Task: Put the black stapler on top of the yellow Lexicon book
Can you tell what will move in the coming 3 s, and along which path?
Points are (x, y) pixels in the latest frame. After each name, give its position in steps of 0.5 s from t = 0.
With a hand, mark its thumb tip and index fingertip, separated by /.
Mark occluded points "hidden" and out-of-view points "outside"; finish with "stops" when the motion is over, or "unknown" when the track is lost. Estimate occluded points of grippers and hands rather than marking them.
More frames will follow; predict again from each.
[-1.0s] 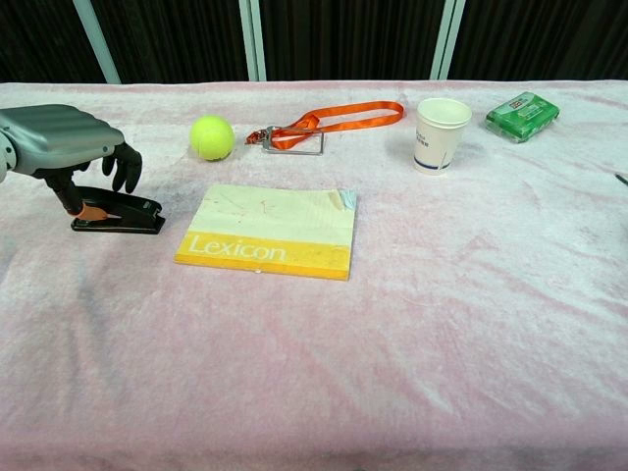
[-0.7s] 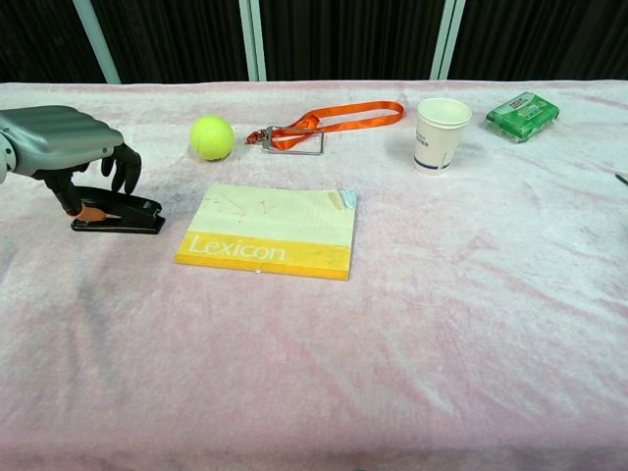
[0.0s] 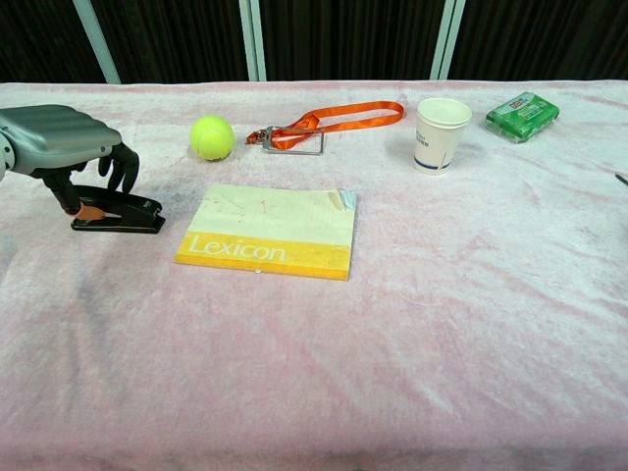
black stapler: (117, 211) (116, 210) (115, 183) (196, 174) (253, 190) (272, 202) (273, 205)
left robot hand: (101, 215)/(126, 192) (105, 216)/(128, 195) (101, 187)/(123, 167) (183, 180)/(205, 158) (243, 194)/(264, 174) (259, 201)/(283, 175) (248, 198)/(289, 139)

